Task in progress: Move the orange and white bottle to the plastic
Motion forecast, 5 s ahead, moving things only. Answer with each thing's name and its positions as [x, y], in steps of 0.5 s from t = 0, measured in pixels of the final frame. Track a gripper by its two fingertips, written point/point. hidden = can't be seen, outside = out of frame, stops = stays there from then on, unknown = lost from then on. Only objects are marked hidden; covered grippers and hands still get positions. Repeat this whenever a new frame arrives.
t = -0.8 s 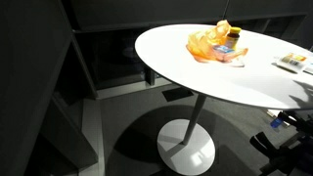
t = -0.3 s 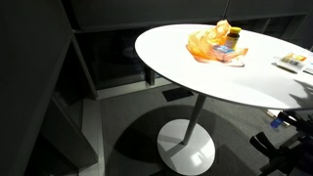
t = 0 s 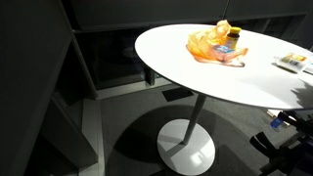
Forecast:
orange and white bottle: [291, 62] [291, 62] [291, 62] [291, 62] [291, 62] [291, 62] [290, 62] [286, 59] [278, 42] [275, 38] [268, 37]
black robot gripper: outside outside outside outside outside outside [282, 66]/[292, 57] [279, 66]/[287, 55] [270, 48]/[279, 39] [266, 45]/[276, 35] [259, 44]/[269, 34]

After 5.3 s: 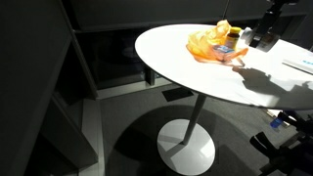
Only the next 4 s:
orange and white bottle: [261, 39] [244, 40] [231, 43] [224, 38] [222, 33] [223, 35] [223, 36] [220, 35] [220, 35]
black robot gripper: [253, 46]/[263, 36] [236, 46]/[245, 37] [223, 46]/[233, 38] [216, 42]/[226, 34] [214, 36]/[225, 29] [215, 34]/[226, 27] [215, 32]/[226, 26] [212, 30]/[221, 24] [211, 25]/[219, 20]

